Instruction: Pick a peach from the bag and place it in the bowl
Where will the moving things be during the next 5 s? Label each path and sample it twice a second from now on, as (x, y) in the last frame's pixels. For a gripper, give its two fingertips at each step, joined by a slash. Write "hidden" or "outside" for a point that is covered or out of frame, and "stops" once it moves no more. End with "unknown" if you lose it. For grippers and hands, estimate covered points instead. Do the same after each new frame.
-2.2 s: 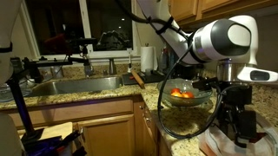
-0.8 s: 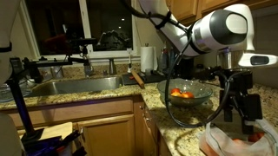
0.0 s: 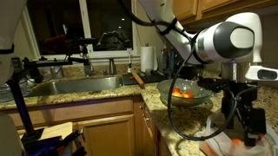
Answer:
gripper: (250, 145)/(231, 130) (246, 144)/(228, 129) (246, 151)/(228, 134) (245, 153)/(228, 136) (249, 148)/(231, 132) (250, 141)/(232, 126) (244, 139)/(227, 124) (244, 142)/(227, 126) (244, 143)/(228, 127) (245, 147)/(228, 130) outside/(226, 140)

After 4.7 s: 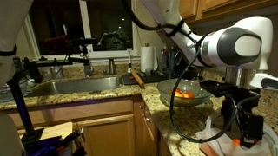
orange-red peach: (237, 148) (237, 150) (237, 152) (238, 150) (240, 148) (240, 149) (240, 149) (241, 149) (242, 149) stops
gripper: (244, 148)/(228, 131) outside/(225, 148) outside (248, 154)/(229, 136) (253, 146)/(232, 129) (251, 146)/(231, 130) (251, 148)/(231, 131) (254, 153)/(233, 134) (252, 154)/(231, 135) (247, 154)/(231, 139) (245, 153)/(232, 141)

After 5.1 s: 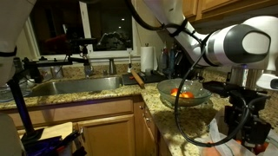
orange-red peach: (243, 149) (243, 147) (240, 140) (237, 132) (227, 117) (224, 108) (223, 100) (218, 93) (211, 87) (207, 83) (202, 84)
gripper: (245, 153)/(232, 141) (245, 151)/(232, 139) (244, 141)/(232, 130) (243, 132)/(231, 123) (232, 115)/(221, 109) (228, 104)/(217, 99) (228, 97)/(216, 93) (222, 90)/(212, 86) (216, 84)/(206, 81) (212, 80)/(202, 76) (207, 80)/(198, 76)

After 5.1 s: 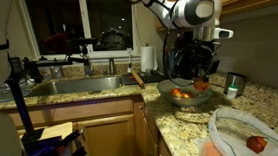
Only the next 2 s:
orange-red peach: (201, 84) (200, 88) (198, 91) (195, 96) (193, 97)
gripper: (206, 81)/(197, 78) (205, 86)/(196, 82) (204, 89)/(195, 85) (203, 91)/(194, 86) (208, 88)/(194, 82)

